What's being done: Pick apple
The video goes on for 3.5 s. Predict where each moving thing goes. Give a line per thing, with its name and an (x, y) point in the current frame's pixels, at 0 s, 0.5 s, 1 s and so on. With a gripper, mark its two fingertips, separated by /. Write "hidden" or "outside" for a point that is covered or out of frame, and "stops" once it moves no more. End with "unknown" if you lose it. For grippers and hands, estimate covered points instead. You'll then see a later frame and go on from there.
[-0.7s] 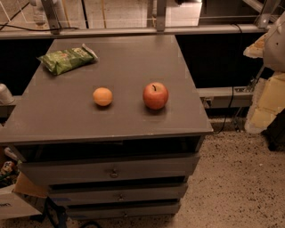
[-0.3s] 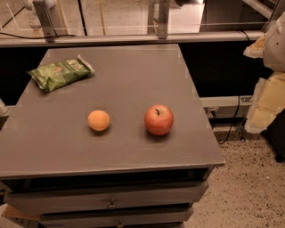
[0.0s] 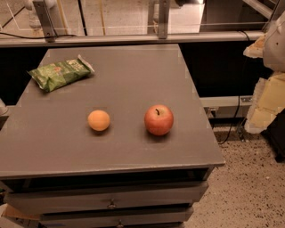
robot gripper: (245, 53)/(252, 130) (217, 65)/(218, 136) (198, 75)/(196, 142) (184, 83)/(180, 147) (171, 92)/(165, 153) (159, 104)/(154, 142) (156, 109)/(153, 138) (156, 109)/(154, 138)

